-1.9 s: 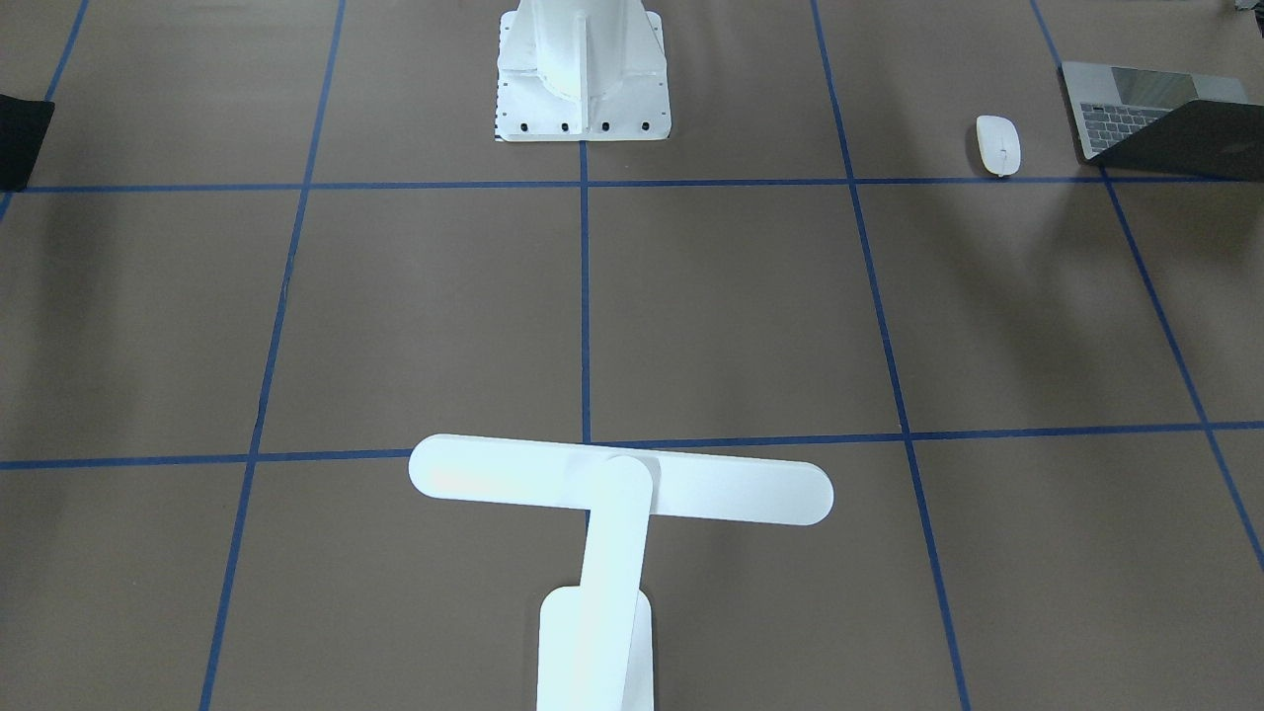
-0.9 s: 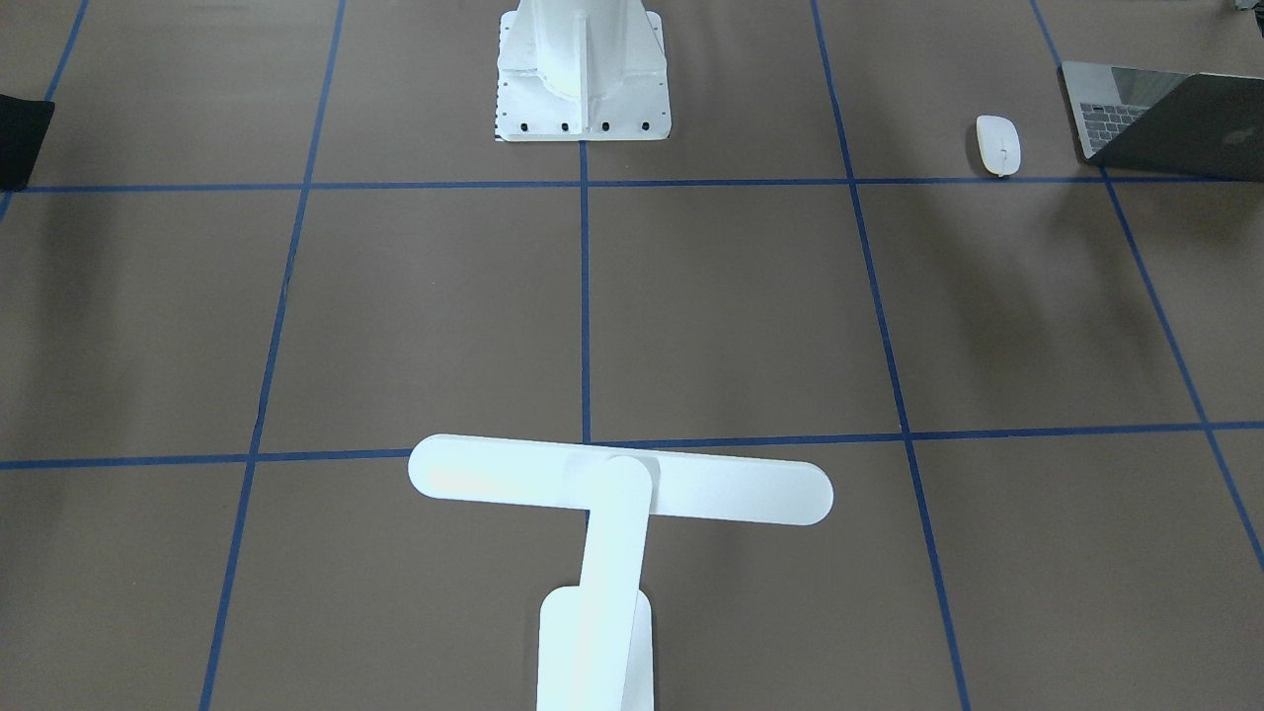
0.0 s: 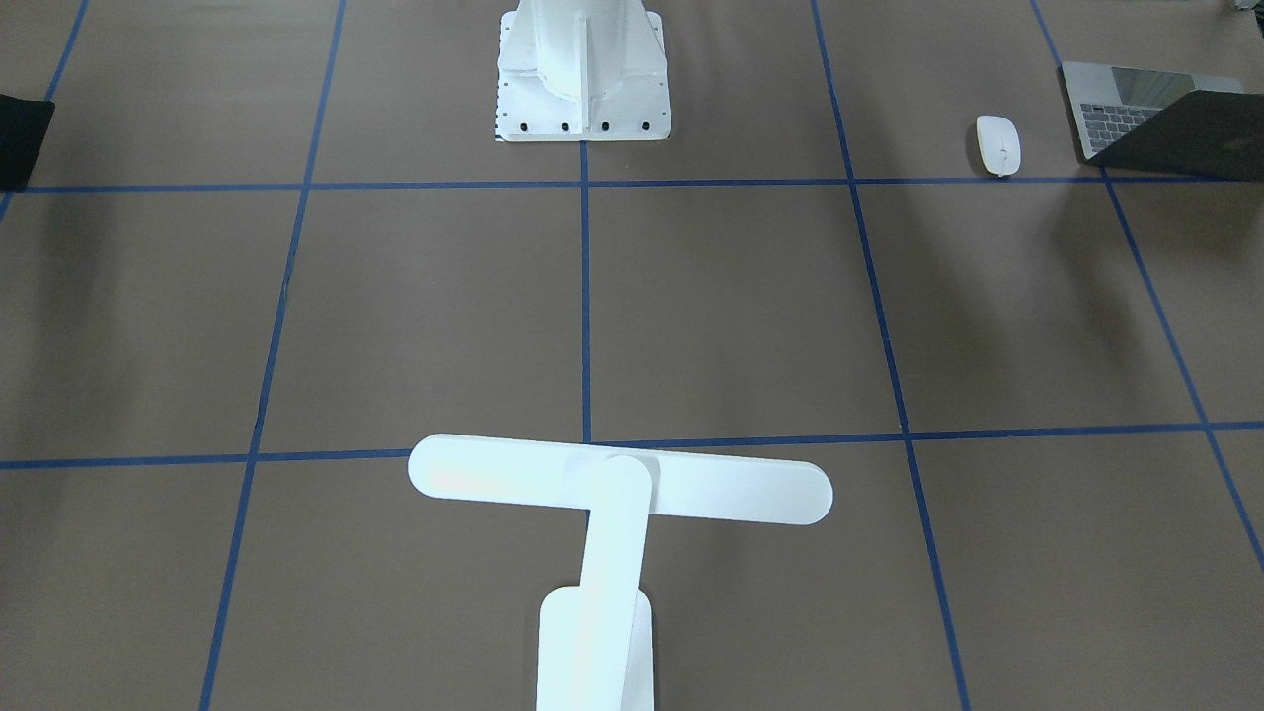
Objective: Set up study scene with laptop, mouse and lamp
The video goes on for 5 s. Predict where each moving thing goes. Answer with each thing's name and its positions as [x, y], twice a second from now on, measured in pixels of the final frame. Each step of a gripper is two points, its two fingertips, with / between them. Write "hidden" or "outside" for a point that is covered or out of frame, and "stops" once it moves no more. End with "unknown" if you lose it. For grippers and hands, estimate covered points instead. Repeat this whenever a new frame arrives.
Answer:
grey laptop: [1185, 122] [1185, 122] [1189, 130] [1194, 132] [1173, 131] [1069, 167] [964, 202] [848, 244] [697, 299] [651, 330] [616, 359]
robot's left gripper: outside outside outside outside outside outside [1071, 179]/[1071, 183] [869, 200]/[869, 204] [701, 267]/[701, 272] [601, 325]/[601, 329] [591, 379]/[591, 384]

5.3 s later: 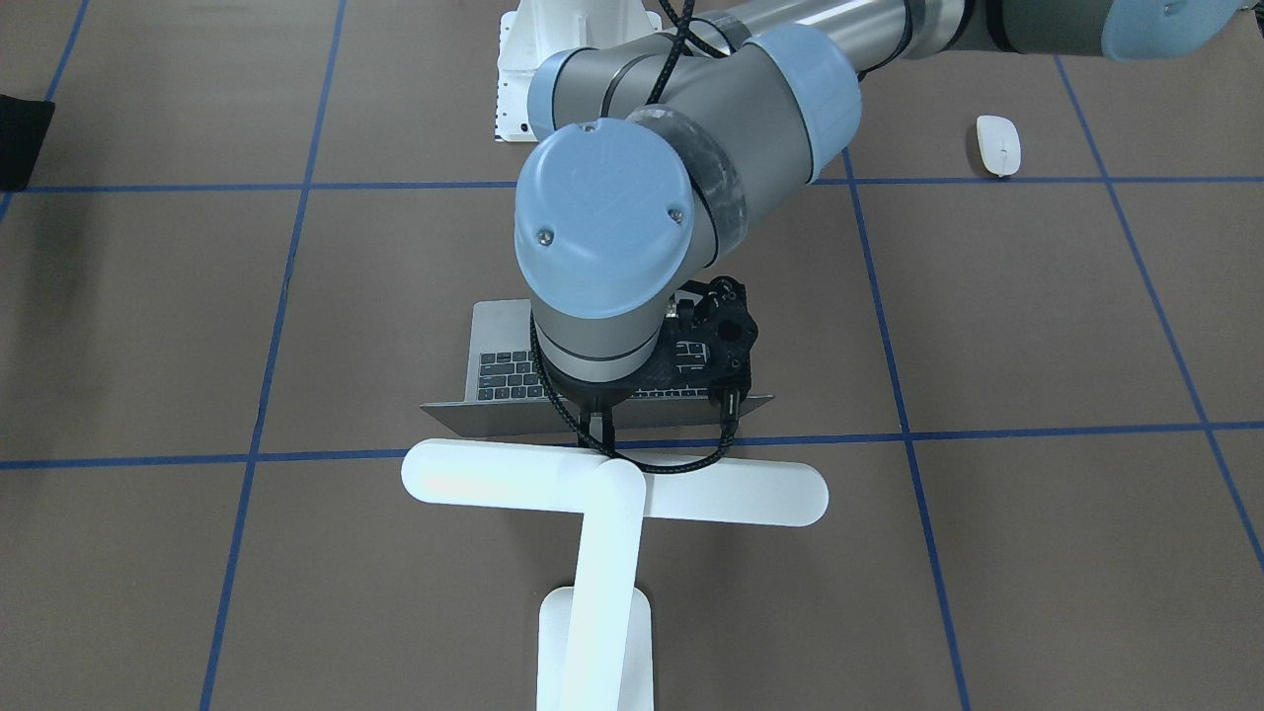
grey laptop: [598, 373] [604, 386] [610, 399] stops
robot's left gripper: [595, 403]/[595, 407] [600, 429]/[600, 433] [624, 407]/[623, 416] [623, 383]/[621, 423] [657, 287]/[650, 354] [796, 191]/[780, 247] [957, 168]/[914, 208] [1109, 174]/[1034, 194] outside/[1173, 220] outside outside

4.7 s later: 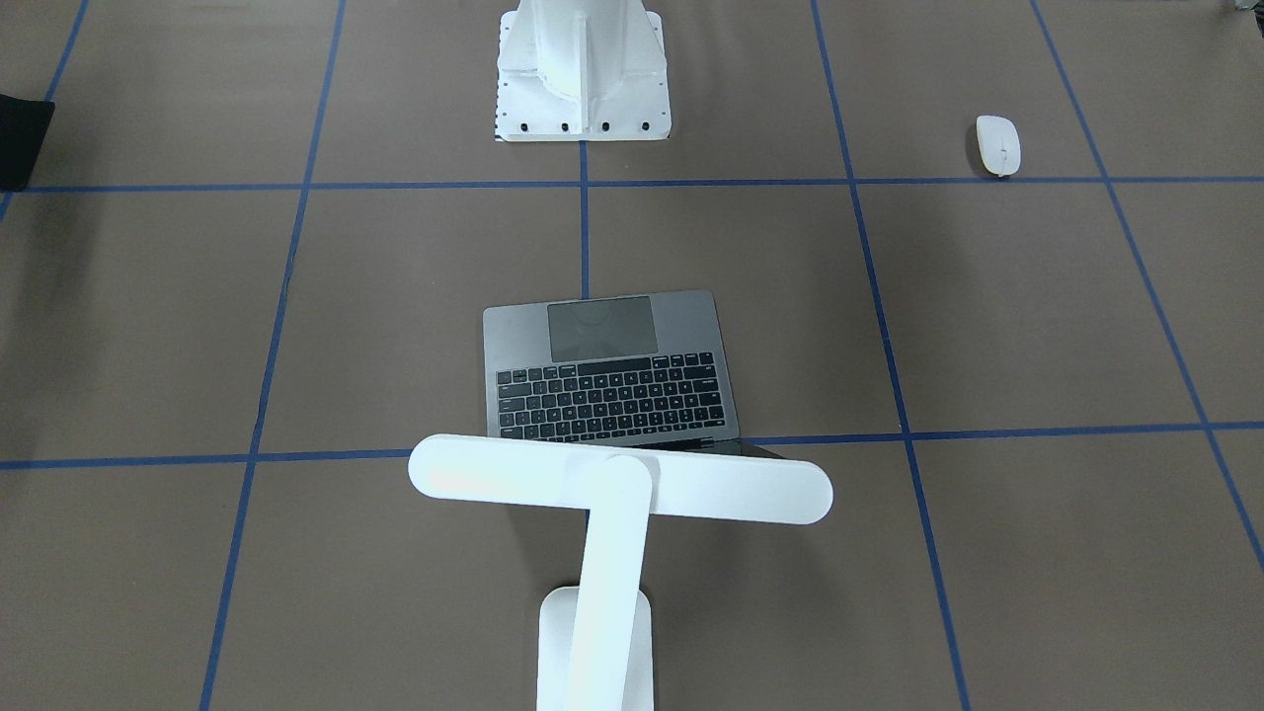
robot's right gripper: outside outside outside outside outside [12, 207]/outside [15, 171]/outside [24, 160]/outside outside outside outside

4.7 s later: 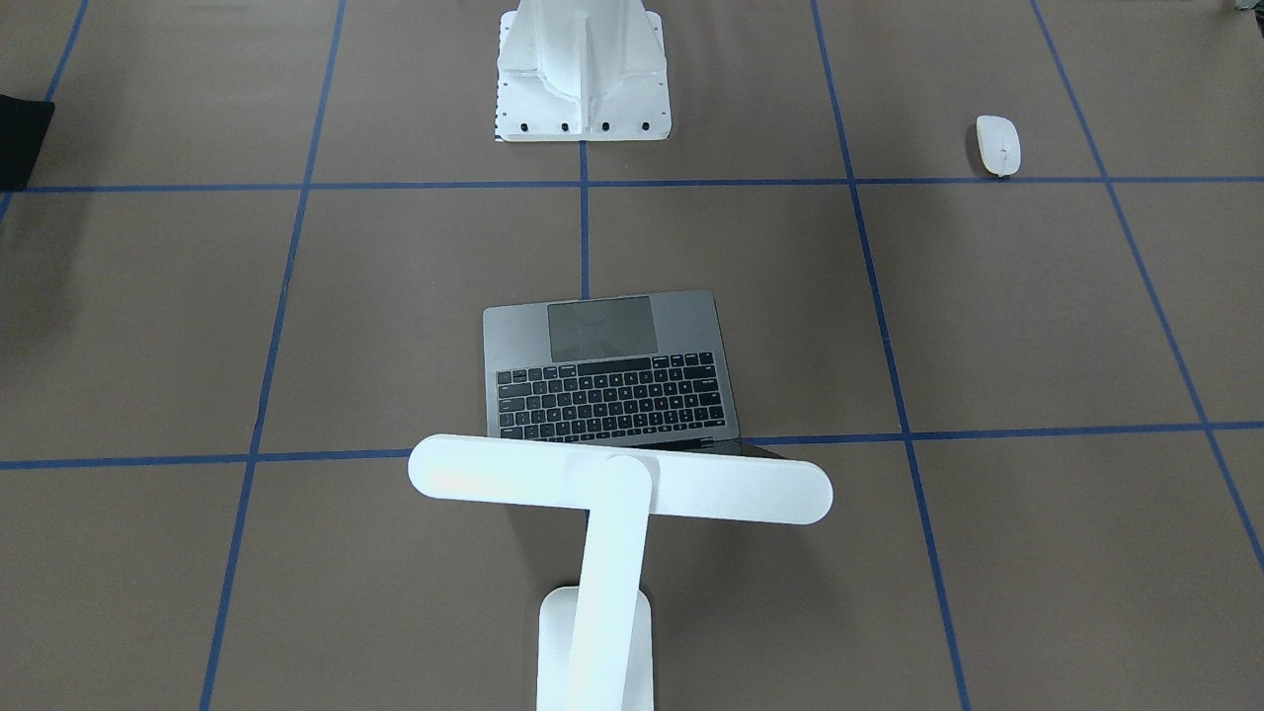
robot's right gripper: outside outside outside outside outside outside outside [12, 142]/[1, 184] [16, 143]/[7, 178] [21, 141]/[13, 177] [24, 141]/[17, 174]

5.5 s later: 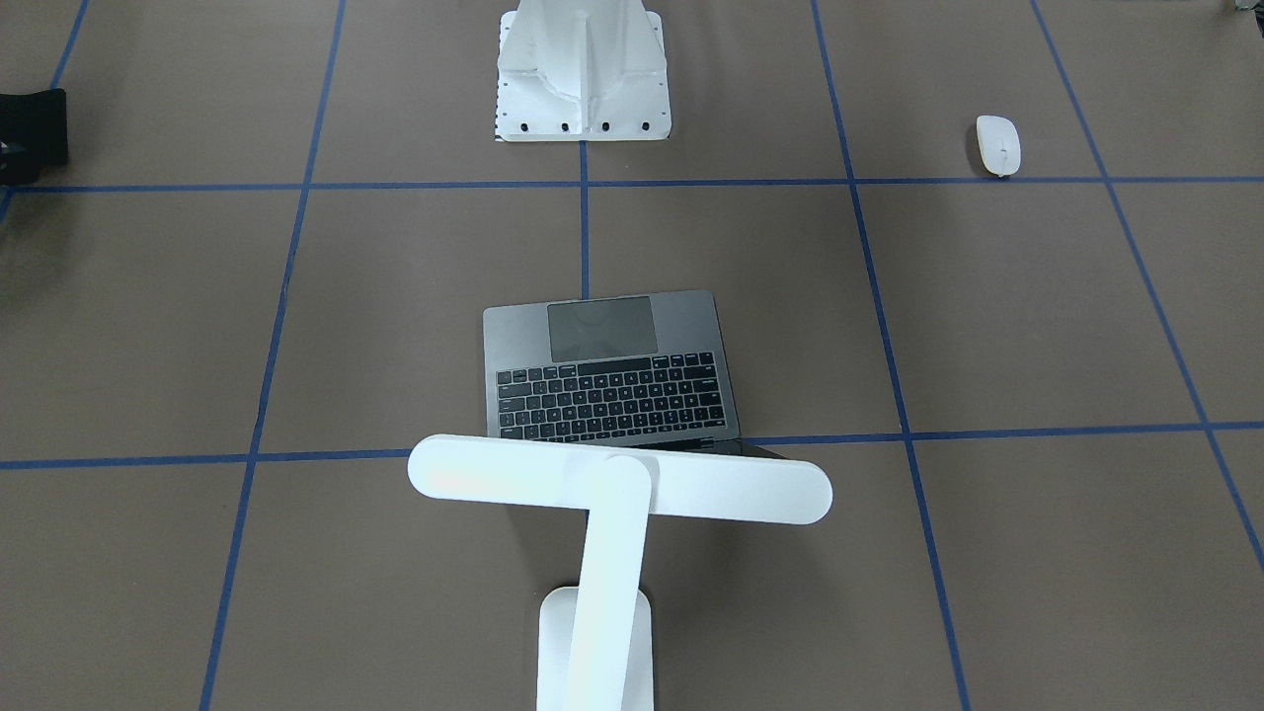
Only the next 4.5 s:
black mouse pad: [30, 132] [52, 140] [74, 147] [89, 171] [103, 198] [117, 226] [155, 272] [202, 291] [250, 302] [292, 312]
robot's right gripper: [27, 155]/[26, 157] [42, 146]/[42, 147] [67, 133]/[67, 134] [79, 150]/[78, 151] [68, 170]/[68, 170] [100, 215]/[100, 215] [130, 271]/[129, 271] [173, 304]/[173, 304] [229, 314]/[229, 315] [278, 328]/[277, 328]

